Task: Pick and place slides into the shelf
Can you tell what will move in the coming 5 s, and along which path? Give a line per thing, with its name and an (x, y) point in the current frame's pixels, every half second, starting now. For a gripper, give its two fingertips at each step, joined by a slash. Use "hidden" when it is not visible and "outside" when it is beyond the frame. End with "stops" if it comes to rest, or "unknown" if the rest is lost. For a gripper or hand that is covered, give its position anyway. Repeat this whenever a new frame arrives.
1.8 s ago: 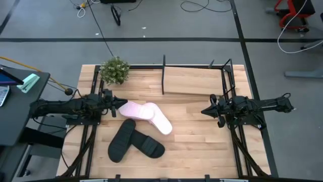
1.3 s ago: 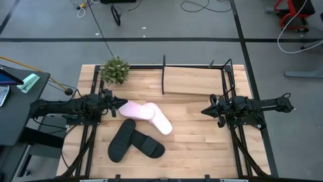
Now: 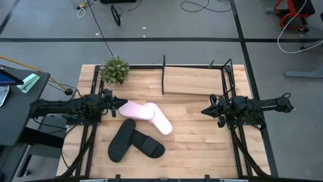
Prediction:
robot's left gripper: (128, 101)/(128, 101) (128, 101)/(128, 101) (128, 101)/(128, 101) (128, 101)/(128, 101) (127, 99)/(127, 99) (126, 91)/(126, 92) (129, 85)/(129, 85) (135, 83)/(135, 84) (136, 88)/(137, 89) (134, 92)/(135, 93) (132, 93)/(133, 95)
robot's right gripper: (201, 113)/(201, 112) (201, 113)/(201, 112) (201, 113)/(201, 112) (201, 112)/(201, 112) (200, 104)/(200, 104) (197, 101)/(197, 101) (186, 104)/(186, 104) (183, 107)/(183, 107) (188, 121)/(188, 120) (185, 135)/(184, 132) (169, 136)/(168, 131)

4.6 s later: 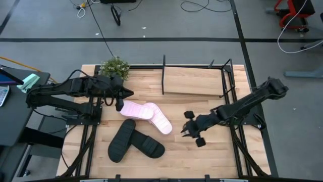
robot's left gripper: (133, 93)/(134, 94) (132, 93)/(133, 95) (133, 98)/(133, 98) (135, 93)/(136, 94) (135, 89)/(135, 90) (135, 89)/(135, 89) (135, 89)/(135, 90) (134, 89)/(134, 89) (120, 85)/(120, 85) (110, 83)/(110, 83) (111, 83)/(111, 83)
robot's right gripper: (182, 137)/(181, 133) (170, 134)/(170, 129) (172, 135)/(171, 130) (169, 125)/(167, 120) (165, 124)/(162, 120) (159, 118)/(156, 114) (155, 117)/(156, 110) (151, 116)/(158, 113) (145, 112)/(153, 113) (145, 113)/(153, 114) (142, 114)/(148, 115)

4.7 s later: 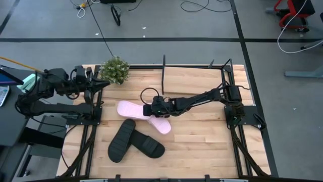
pink slide sandal: (135, 110) (133, 111) (141, 101) (161, 63) (182, 56) (195, 55) (208, 64) (216, 73) (218, 76) (216, 75) (215, 77)
robot's left gripper: (111, 83)/(111, 83) (111, 82)/(111, 82) (111, 82)/(111, 82) (111, 81)/(111, 81) (111, 76)/(111, 76) (119, 76)/(119, 76) (125, 78)/(125, 78) (125, 76)/(125, 76) (127, 75)/(127, 76) (132, 77)/(132, 78) (132, 77)/(133, 78)
robot's right gripper: (143, 113)/(151, 114) (143, 114)/(146, 115) (146, 103)/(148, 102) (172, 75)/(174, 73) (198, 63)/(200, 61) (200, 67)/(202, 65) (213, 72)/(215, 70) (222, 78)/(223, 77) (222, 80)/(223, 78) (221, 76)/(222, 74) (221, 85)/(221, 83)

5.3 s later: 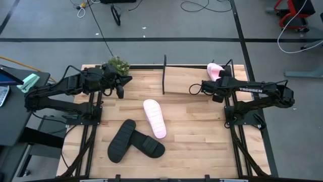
robot's left gripper: (132, 77)/(132, 78) (132, 77)/(133, 78) (132, 77)/(132, 78) (132, 77)/(133, 78) (132, 77)/(133, 78) (132, 77)/(133, 78) (132, 78)/(133, 79) (130, 82)/(131, 84) (128, 87)/(129, 89) (131, 102)/(131, 103) (133, 107)/(133, 108)
robot's right gripper: (221, 84)/(222, 83) (222, 83)/(223, 82) (220, 90)/(221, 86) (219, 94)/(220, 91) (217, 98)/(218, 92) (217, 100)/(218, 92) (197, 95)/(199, 88) (180, 118)/(182, 112) (177, 136)/(180, 130) (171, 136)/(174, 130) (174, 144)/(177, 138)

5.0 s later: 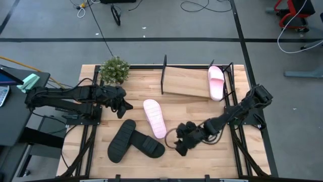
pink slide sandal: (155, 118) (155, 118) (155, 118) (155, 118) (155, 118) (154, 118) (153, 118) (153, 114) (156, 109) (168, 99) (181, 90)
robot's left gripper: (133, 107)/(133, 108) (136, 106)/(136, 107) (137, 108)/(137, 109) (137, 109)/(137, 110) (137, 108)/(137, 109) (137, 108)/(137, 109) (137, 108)/(137, 109) (137, 108)/(137, 109) (137, 107)/(137, 107) (137, 105)/(137, 106) (139, 98)/(139, 98)
robot's right gripper: (174, 144)/(177, 138) (176, 149)/(175, 142) (172, 144)/(167, 134) (168, 134)/(163, 125) (169, 133)/(162, 127) (165, 134)/(159, 129) (163, 133)/(159, 129) (161, 126)/(159, 125) (160, 123)/(159, 121) (172, 110)/(173, 108) (185, 101)/(187, 100)

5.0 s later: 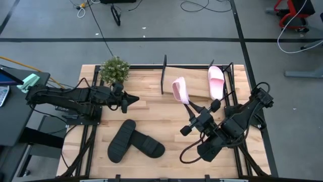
pink slide sandal: (181, 90) (178, 95) (179, 91) (181, 89) (176, 92) (167, 82) (162, 77) (159, 75) (155, 74) (151, 78) (149, 79)
robot's left gripper: (139, 98)/(139, 98) (139, 96)/(140, 97) (139, 96)/(140, 97) (139, 96)/(140, 97) (139, 92)/(139, 92) (140, 92)/(140, 93) (134, 77)/(134, 78) (126, 72)/(122, 75) (136, 75)/(131, 78) (138, 73)/(132, 76) (135, 73)/(134, 74)
robot's right gripper: (185, 101)/(187, 100) (186, 100)/(187, 99) (186, 93)/(188, 92) (190, 91)/(191, 91) (183, 97)/(185, 95) (177, 91)/(178, 89) (181, 81)/(181, 79) (179, 80)/(179, 78) (179, 79)/(179, 77) (173, 83)/(173, 82) (170, 85)/(170, 80)

